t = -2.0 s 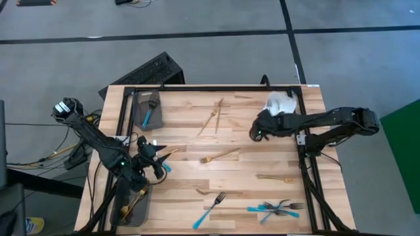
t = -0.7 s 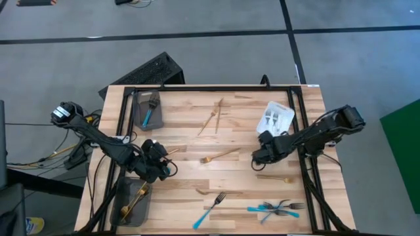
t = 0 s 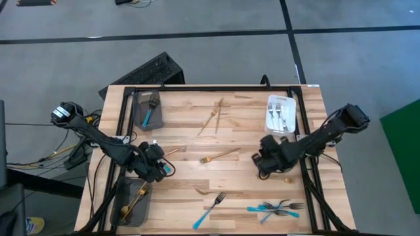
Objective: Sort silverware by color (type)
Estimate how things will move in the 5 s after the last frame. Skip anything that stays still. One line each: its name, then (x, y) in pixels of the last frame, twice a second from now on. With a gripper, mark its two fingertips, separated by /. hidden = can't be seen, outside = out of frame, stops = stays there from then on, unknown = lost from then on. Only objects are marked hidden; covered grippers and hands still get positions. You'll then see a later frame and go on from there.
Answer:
blue-handled fork: (158, 159) (158, 159) hidden hidden hidden hidden hidden hidden (157, 160) (158, 159) (159, 149)
robot's left gripper: (162, 157)/(166, 162) (162, 152)/(164, 158) (166, 164)/(165, 170) (168, 165)/(167, 171) (174, 158)/(172, 165) (169, 164)/(166, 170) (164, 170)/(161, 176) (168, 159)/(164, 165) (163, 155)/(159, 160) (156, 153)/(155, 154) (159, 153)/(159, 153)
robot's right gripper: (261, 146)/(265, 144) (245, 152)/(249, 149) (245, 153)/(248, 150) (243, 153)/(247, 150) stops

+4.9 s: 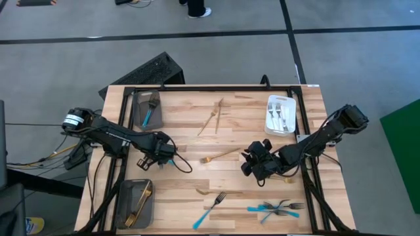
blue-handled fork: (159, 154) (156, 130) (153, 105) hidden hidden (152, 105) stops
robot's left gripper: (157, 153)/(157, 153) (166, 140)/(166, 140) (152, 104)/(152, 104) (147, 99)/(148, 100) (143, 106)/(148, 107) (166, 113)/(169, 116) (156, 121)/(159, 124) (169, 124)/(172, 127) (171, 141)/(173, 145) (160, 148)/(164, 150) (158, 146)/(162, 147)

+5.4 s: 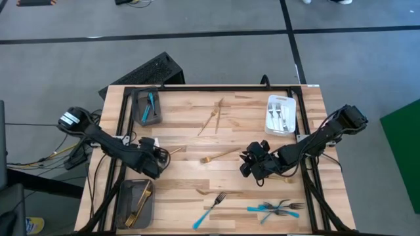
white-handled fork: (159, 153) (164, 155) (165, 155) (167, 153) (182, 148) (195, 149) (201, 150) (202, 150) (231, 141) (261, 124) (279, 115)
gold fork: (165, 157) (169, 159) (169, 159) (169, 160) (183, 164) (196, 167) (201, 168) stops
robot's left gripper: (153, 148)/(158, 149) (159, 148)/(165, 150) (164, 150)/(170, 152) (166, 151)/(168, 153) (178, 145)/(180, 146) (194, 147)/(194, 148) (203, 150)/(203, 152) (202, 149)/(203, 151) (197, 145)/(198, 148) (193, 144)/(194, 147) (192, 141)/(194, 144)
robot's right gripper: (239, 156)/(242, 152) (239, 156)/(242, 152) (239, 156)/(242, 152) (239, 155)/(242, 152) (232, 156)/(235, 152) (221, 154)/(223, 149) (208, 159)/(211, 151) (203, 148)/(205, 144) (219, 136)/(220, 135) (257, 116)/(258, 116) (279, 108)/(281, 108)

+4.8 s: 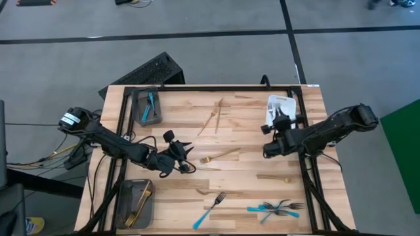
blue-handled fork: (267, 210) (267, 210) (267, 210) (267, 210) (267, 210) (267, 210) (267, 210) (264, 206) (261, 200) (261, 194) (257, 190)
blue-handled fork: (282, 206) (282, 206) (282, 206) (282, 206) (282, 206) (282, 206) (282, 206) (279, 201) (276, 194) stops
blue-handled fork: (282, 210) (282, 210) (282, 210) (282, 210) (282, 210) (282, 210) (282, 210) (279, 205) (274, 198) (270, 195) (271, 195)
blue-handled fork: (274, 210) (274, 210) (274, 210) (274, 210) (274, 210) (274, 210) (274, 210) hidden hidden (265, 193) (262, 191)
robot's right gripper: (275, 109)/(276, 108) (278, 110)/(282, 109) (260, 123)/(269, 120) (242, 136)/(248, 130) (246, 176)/(249, 168) (273, 200)/(276, 192) (283, 216)/(286, 207) (275, 218)/(278, 210) (269, 195)/(271, 189) (257, 196)/(257, 189) (258, 197)/(259, 191)

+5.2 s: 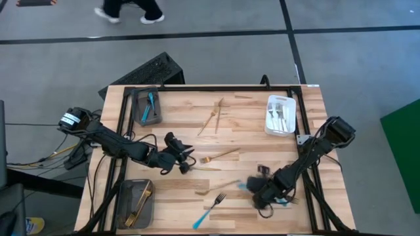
blue-handled fork: (256, 189) (233, 164) (221, 157) (217, 155) (214, 154) (180, 128) hidden hidden hidden hidden (152, 110)
blue-handled fork: (271, 195) (256, 183) stops
blue-handled fork: (261, 189) (236, 165) stops
robot's left gripper: (193, 147)/(194, 149) (199, 146)/(200, 149) (204, 148)/(205, 153) (209, 147)/(209, 154) (209, 150)/(209, 150) (182, 120)/(182, 120) (154, 100)/(154, 100) (155, 97)/(156, 98) (160, 104)/(165, 109) (178, 115)/(181, 122) (196, 138)/(198, 146)
robot's right gripper: (251, 186)/(251, 186) (228, 156)/(228, 156) (214, 155)/(214, 154) (212, 153)/(212, 152) (210, 155)/(211, 154) (212, 157)/(214, 154) (213, 156)/(215, 153) (214, 157)/(216, 154) (215, 158)/(216, 155) (221, 163)/(222, 160) (247, 172)/(249, 167)

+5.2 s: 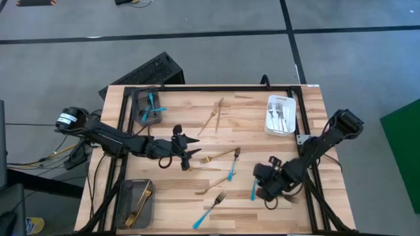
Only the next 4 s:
blue-handled fork: (255, 182) (255, 182) (255, 182) (255, 182) (255, 182) (248, 181) (245, 181) stops
gold fork: hidden (277, 180) (279, 183) (279, 184) (279, 184) (265, 173) (240, 159) (217, 160) (206, 162)
robot's left gripper: (200, 141)/(202, 148) (200, 142)/(202, 149) (200, 142)/(202, 149) (200, 143)/(201, 150) (199, 144)/(201, 151) (199, 144)/(201, 152) (204, 147)/(205, 155) (206, 148)/(206, 157) (206, 154)/(205, 158)
robot's right gripper: (257, 179)/(259, 174) (272, 178)/(274, 172) (277, 179)/(279, 173) (283, 186)/(285, 181) (281, 187)/(282, 182) (272, 182)/(272, 181) (243, 158)/(243, 158) (213, 158)/(213, 157) (201, 162)/(201, 161)

